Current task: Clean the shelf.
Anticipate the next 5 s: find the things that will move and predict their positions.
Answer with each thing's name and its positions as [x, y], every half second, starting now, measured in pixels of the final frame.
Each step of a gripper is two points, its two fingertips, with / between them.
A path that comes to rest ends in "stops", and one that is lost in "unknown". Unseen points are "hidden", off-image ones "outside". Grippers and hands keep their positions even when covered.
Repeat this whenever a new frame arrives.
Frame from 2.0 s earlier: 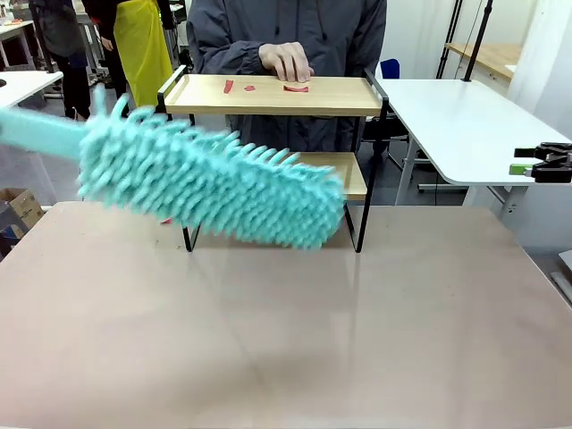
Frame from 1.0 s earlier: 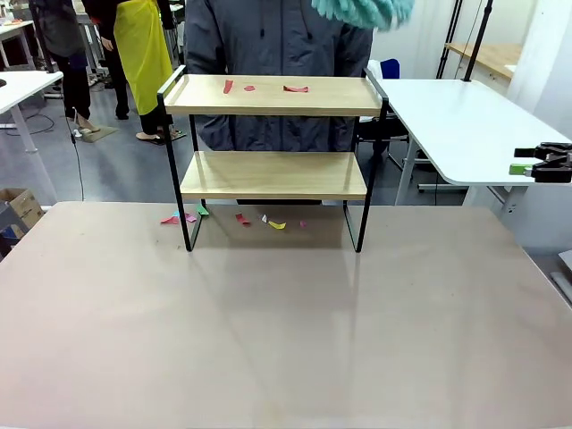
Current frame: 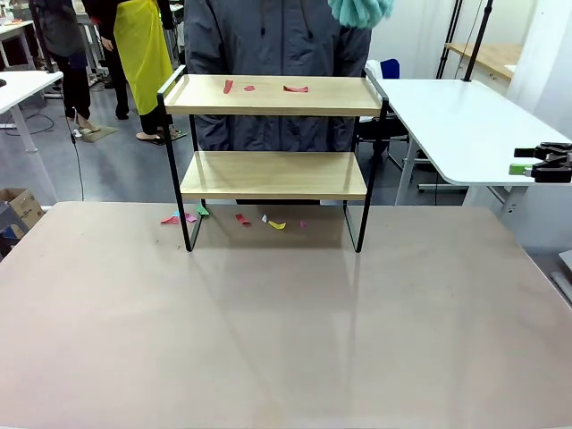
turquoise microfiber duster: [360, 8] [365, 36] [369, 65] [362, 78] [347, 82] [266, 76] [198, 75] [154, 56] [162, 59] [162, 30] [192, 19]
straight red paper strip: [228, 86] [228, 86] [228, 86] [228, 86] [228, 86] [226, 86] hidden [129, 236] [131, 247] stops
curved red paper strip: [296, 88] [296, 88] [296, 88] [296, 88] [296, 88] [235, 86] hidden [116, 236] stops
robot's left gripper: outside [384, 32]/[373, 35] [387, 79]/[377, 82] [376, 114]/[367, 117] [357, 112]/[348, 114] [280, 103]/[271, 105] [196, 113]/[187, 113] [160, 82]/[150, 80] [167, 97]/[158, 96] [162, 48]/[151, 48] [160, 30]/[152, 30]

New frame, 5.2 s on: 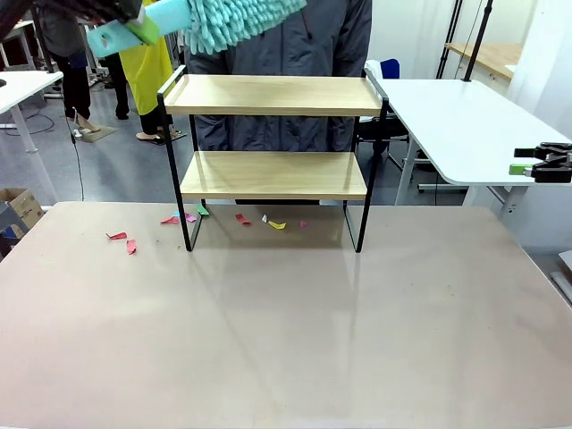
turquoise microfiber duster: [206, 18] [230, 77] [221, 174] [172, 248] [157, 259] [155, 260] [155, 261] [155, 261] [155, 261] [155, 261] [160, 263]
robot's left gripper: [154, 37]/[146, 36] [155, 91]/[152, 88] [140, 167]/[139, 161] [96, 229]/[97, 224] [84, 231]/[85, 226] [82, 235]/[83, 229] [82, 235]/[83, 229] [82, 235]/[83, 229] [82, 235]/[83, 229] [82, 235]/[83, 229] [87, 236]/[88, 231]

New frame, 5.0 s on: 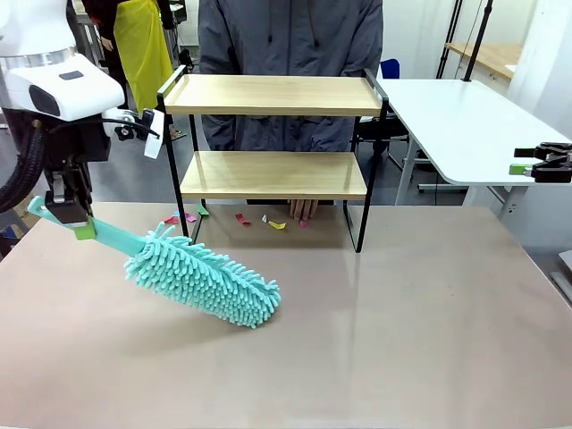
turquoise microfiber duster: [160, 263] [181, 262] [227, 250] [271, 238] [286, 238] [306, 237] [310, 233] [312, 232] [319, 236] [292, 237] [256, 237]
robot's left gripper: [87, 236]/[88, 231] [105, 237]/[106, 231] [173, 237]/[172, 232] [232, 243]/[227, 239] [256, 250]/[250, 247] [278, 253]/[271, 251] [300, 262]/[294, 261] [312, 262]/[305, 262] [326, 274]/[320, 273] [320, 276]/[314, 276] [279, 279]/[273, 279]

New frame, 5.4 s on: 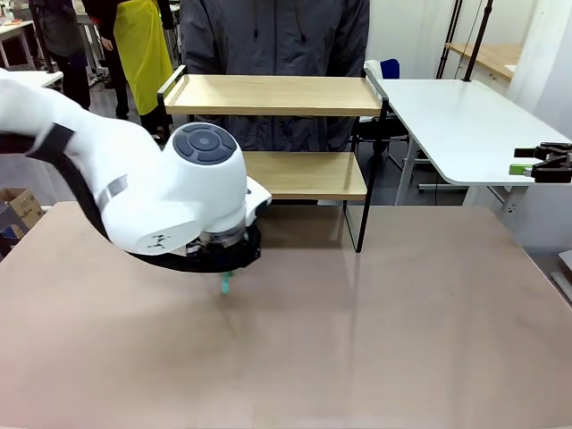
turquoise microfiber duster: [228, 237] [212, 234] [197, 231] [220, 229] [249, 228] [248, 249] [219, 262] [199, 267] stops
robot's left gripper: [229, 272]/[223, 272] [190, 262]/[183, 262] [195, 263]/[188, 262] [218, 252]/[212, 251] [226, 251]/[220, 248] [197, 266]/[194, 263] [140, 262]/[139, 258] [106, 250]/[107, 245] [111, 254]/[112, 249] stops

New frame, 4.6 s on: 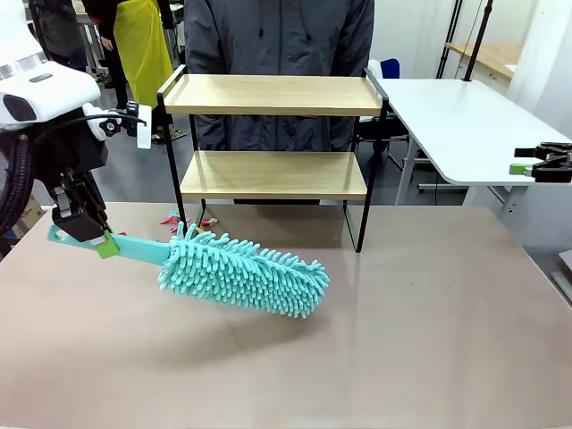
turquoise microfiber duster: [197, 270] [197, 270] [221, 231] [254, 228] [253, 225] [266, 226] [280, 225] stops
robot's left gripper: [111, 254]/[112, 249] [111, 254]/[112, 249] [135, 231]/[135, 227] [161, 242]/[162, 238] [165, 241]/[165, 237] [177, 244]/[178, 239] [186, 242]/[187, 237] stops
robot's right gripper: [515, 155]/[511, 168] [515, 155]/[511, 168] [504, 123]/[515, 140] [454, 118]/[480, 127] [425, 151]/[449, 161] [428, 162]/[449, 173] [423, 183]/[440, 199] [407, 195]/[426, 211] [374, 202]/[395, 220] [359, 214]/[381, 232] [353, 227]/[363, 234]

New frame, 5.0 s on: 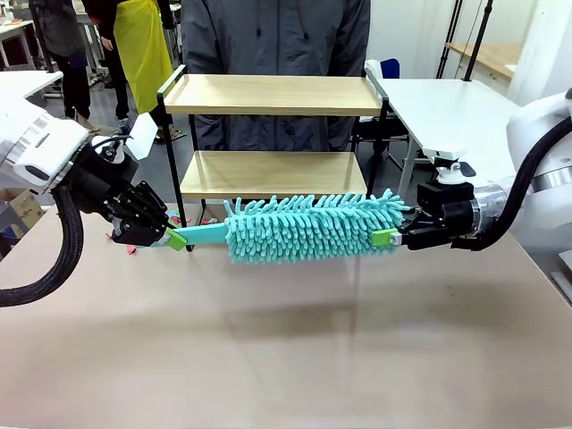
turquoise microfiber duster: [280, 228] [279, 229] [277, 229] [275, 232] [273, 233] [283, 213] [332, 114] [406, 46] [500, 49] [518, 104] [499, 139]
robot's left gripper: [184, 245]/[185, 240] [184, 245]/[185, 240] [181, 251]/[184, 235] [172, 244]/[176, 220] [94, 202]/[104, 176] [34, 207]/[55, 180] [45, 207]/[63, 179] stops
robot's right gripper: [353, 227]/[363, 234] [351, 227]/[360, 235] [352, 227]/[356, 230] [353, 228]/[356, 231] [353, 229]/[356, 232] [353, 227]/[357, 230] [395, 137]/[398, 140] [480, 42]/[480, 42] [567, 62]/[562, 61] [569, 114]/[562, 113] [533, 145]/[527, 145]

